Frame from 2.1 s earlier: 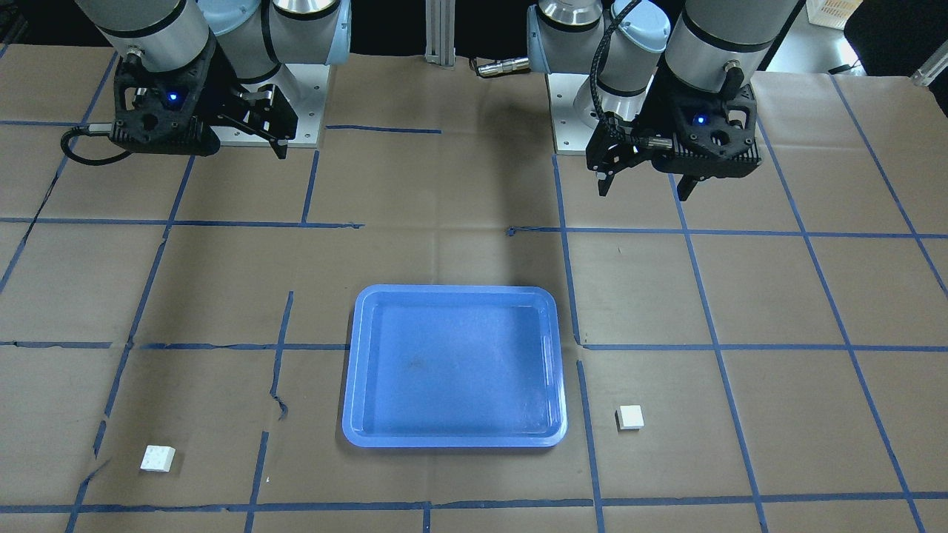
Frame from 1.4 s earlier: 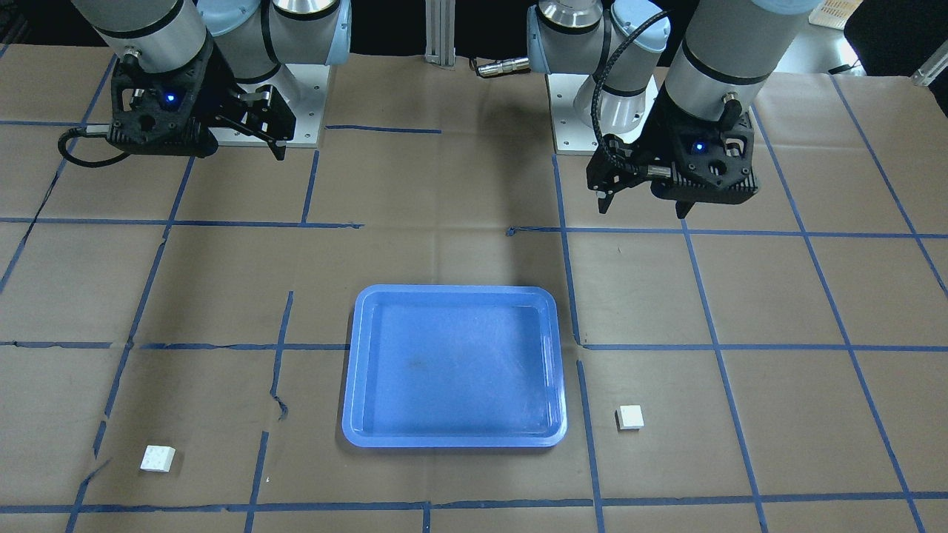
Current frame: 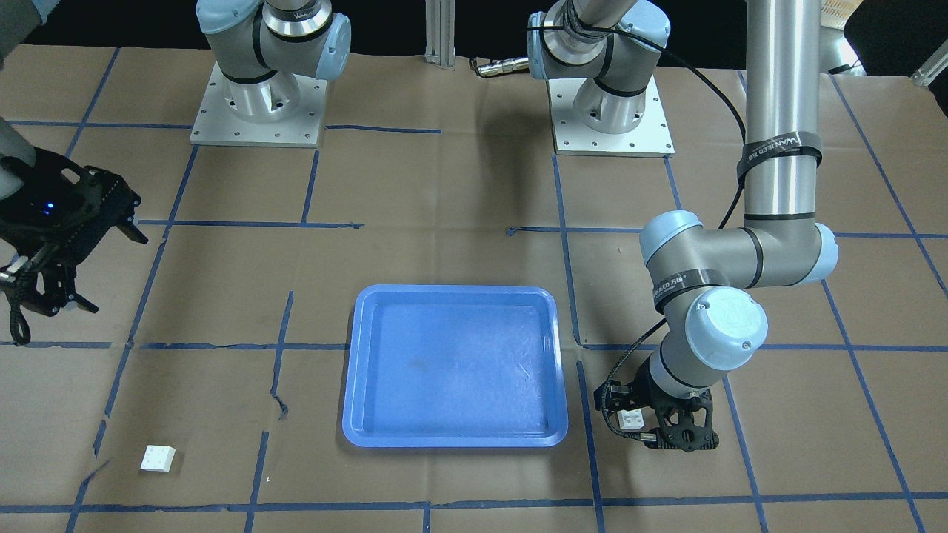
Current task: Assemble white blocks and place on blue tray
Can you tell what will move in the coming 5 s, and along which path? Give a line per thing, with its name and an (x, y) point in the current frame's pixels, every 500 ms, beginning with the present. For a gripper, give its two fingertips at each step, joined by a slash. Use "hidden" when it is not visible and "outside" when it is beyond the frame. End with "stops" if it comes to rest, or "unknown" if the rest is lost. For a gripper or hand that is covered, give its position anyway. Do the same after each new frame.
white block: (630, 417) hidden hidden hidden (498, 363) (491, 361) (483, 359) stops
white block: (157, 459) (157, 459) (157, 459) (157, 459) (157, 459) (153, 446) (148, 429) (173, 400) (249, 348) (328, 359) (407, 372)
robot's left gripper: (659, 413)/(605, 412) (644, 417)/(611, 417) (637, 418)/(616, 414) (584, 403)/(568, 387) (512, 379)/(506, 359) (480, 370)/(478, 350) (477, 372)/(474, 340) (493, 353)/(487, 299) (560, 263)/(543, 206) (614, 215)/(571, 165) (645, 182)/(573, 162)
robot's right gripper: (143, 246)/(96, 307) (136, 336)/(108, 402) (147, 400)/(122, 465) (166, 409)/(148, 470) (165, 418)/(148, 479) (166, 434)/(156, 469) (151, 434)/(144, 458) (169, 381)/(163, 405) (253, 337)/(250, 359) (340, 340)/(339, 362) (415, 360)/(412, 381)

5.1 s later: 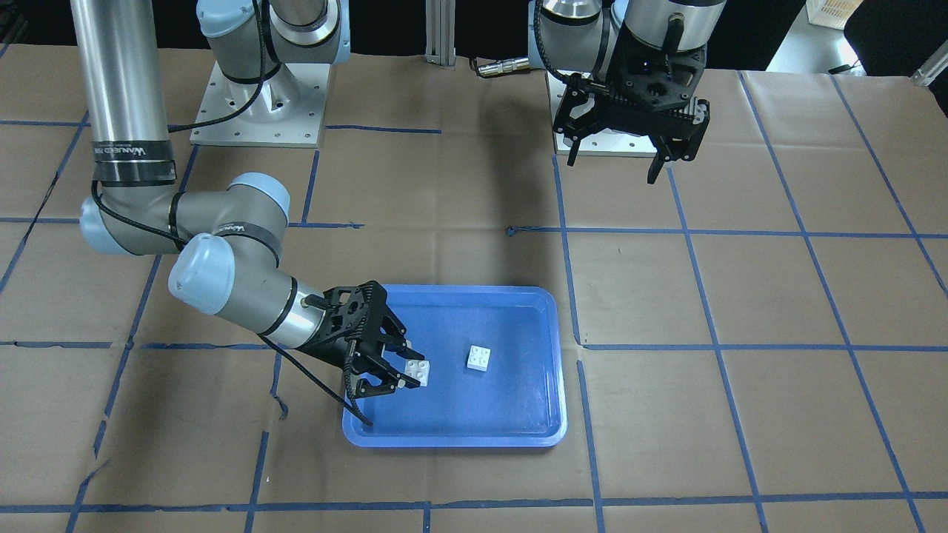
white block: (416, 373) (436, 370) (450, 362) (457, 355) stops
robot's left gripper: (646, 178)/(574, 161) (650, 165)/(577, 158) (653, 162)/(580, 156) stops
robot's right gripper: (421, 361)/(417, 382) (446, 359)/(442, 379) (453, 353)/(450, 372) (462, 344)/(459, 363) stops

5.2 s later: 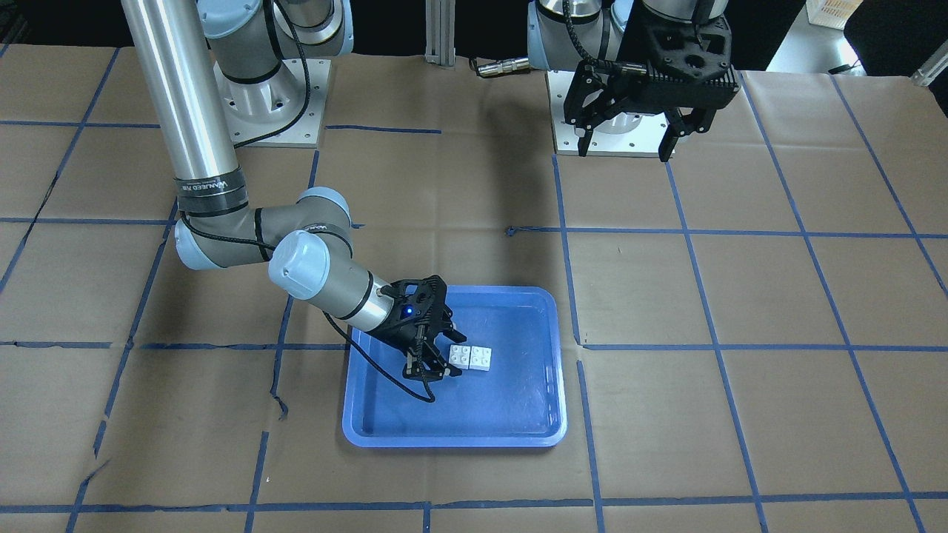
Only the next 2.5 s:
robot's right gripper: (464, 343)/(459, 372) (455, 345)/(441, 395) (415, 343)/(382, 390) (357, 313)/(305, 347) (286, 259)/(220, 275) (259, 196)/(184, 198)

